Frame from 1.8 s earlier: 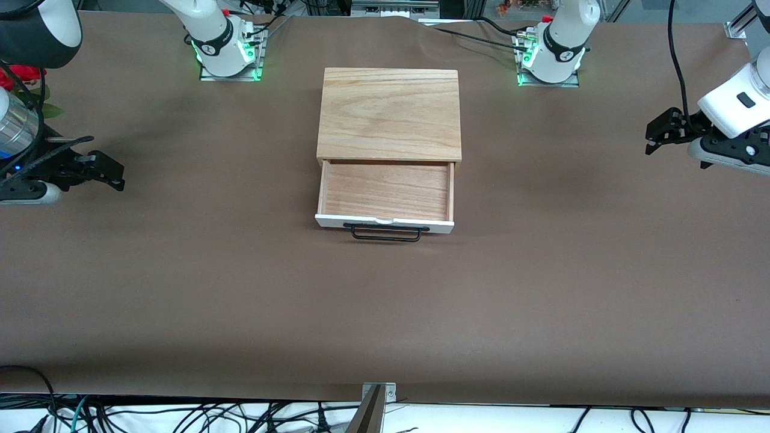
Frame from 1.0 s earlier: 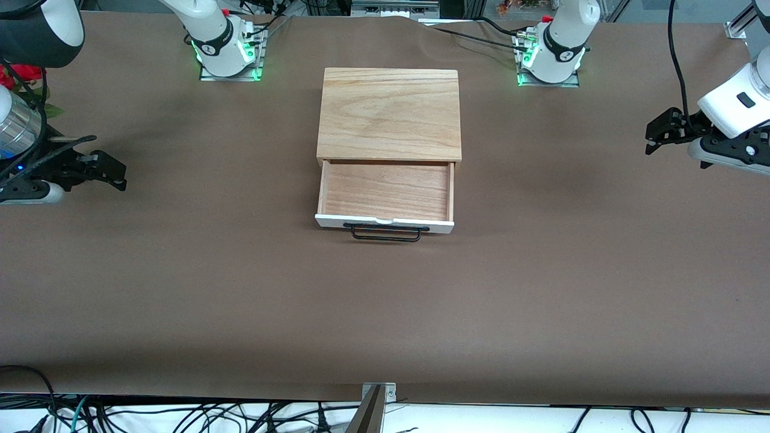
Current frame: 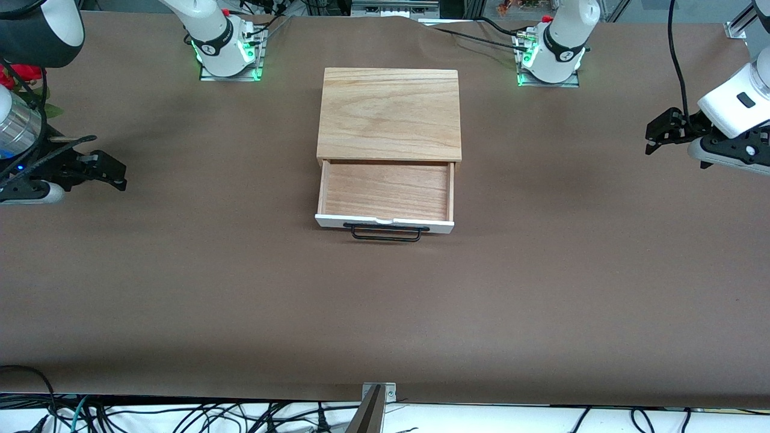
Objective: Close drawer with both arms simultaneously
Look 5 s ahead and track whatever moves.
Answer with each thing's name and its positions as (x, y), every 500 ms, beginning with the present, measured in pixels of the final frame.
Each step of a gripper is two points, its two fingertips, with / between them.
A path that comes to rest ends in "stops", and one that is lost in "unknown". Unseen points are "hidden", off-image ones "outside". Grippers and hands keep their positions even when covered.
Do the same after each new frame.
robot's left gripper: (649, 150)/(700, 163) (649, 150)/(700, 163) (649, 150)/(700, 163) (649, 150)/(700, 163) (649, 150)/(700, 163) (649, 150)/(700, 163) (649, 150)/(700, 163) (649, 150)/(700, 162) (623, 157)/(668, 171) (547, 190)/(584, 208) (473, 244)/(505, 257)
robot's right gripper: (73, 187)/(122, 186) (73, 187)/(122, 186) (73, 187)/(122, 186) (73, 187)/(122, 186) (73, 187)/(122, 186) (73, 187)/(122, 186) (73, 187)/(122, 186) (75, 188)/(124, 188) (155, 221)/(199, 215) (215, 245)/(254, 238) (258, 250)/(294, 241)

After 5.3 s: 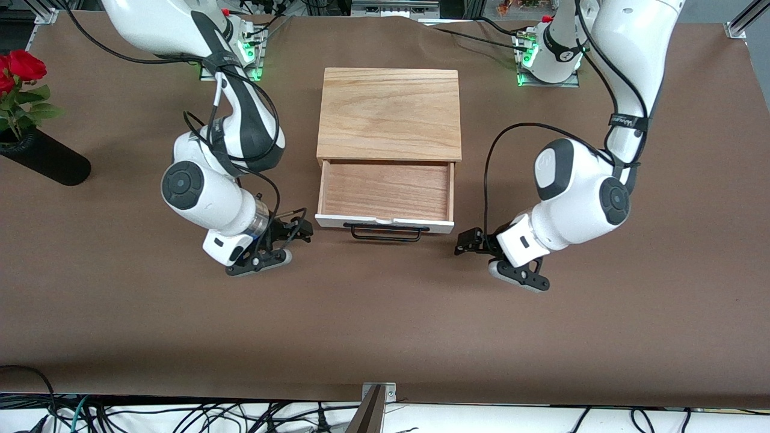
wooden drawer with white front: (386, 198) (386, 198) (386, 196) (387, 190) (387, 184) (388, 173) (389, 161) (390, 149) stops
robot's left gripper: (456, 251)/(487, 263) (439, 245)/(469, 258) (429, 235)/(457, 249) (430, 223)/(458, 236) (430, 211)/(457, 225) (429, 200)/(456, 214) (428, 183)/(454, 197) (427, 173)/(452, 188) (425, 165)/(449, 180) (429, 171)/(453, 185) (476, 210)/(504, 224)
robot's right gripper: (272, 248)/(307, 239) (292, 249)/(325, 239) (303, 245)/(336, 235) (309, 241)/(342, 232) (322, 222)/(355, 216) (322, 214)/(355, 207) (320, 204)/(353, 197) (317, 189)/(350, 182) (317, 182)/(350, 174) (318, 182)/(350, 174) (319, 198)/(352, 190)

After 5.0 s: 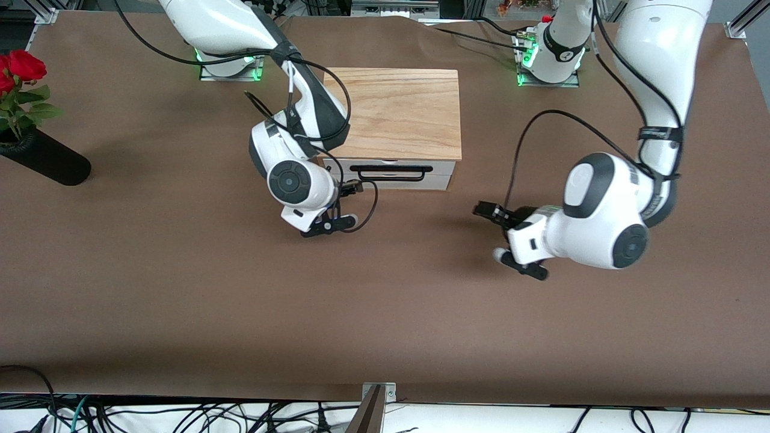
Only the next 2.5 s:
robot's left gripper: (476, 210)/(504, 224) (549, 238)/(587, 253) (618, 213)/(669, 227) (623, 172)/(674, 184) (623, 164)/(673, 176) (624, 163)/(673, 175)
robot's right gripper: (319, 198)/(352, 191) (295, 222)/(330, 216) (248, 249)/(288, 247) (192, 258)/(236, 260) (57, 210)/(105, 217) (63, 186)/(112, 187)

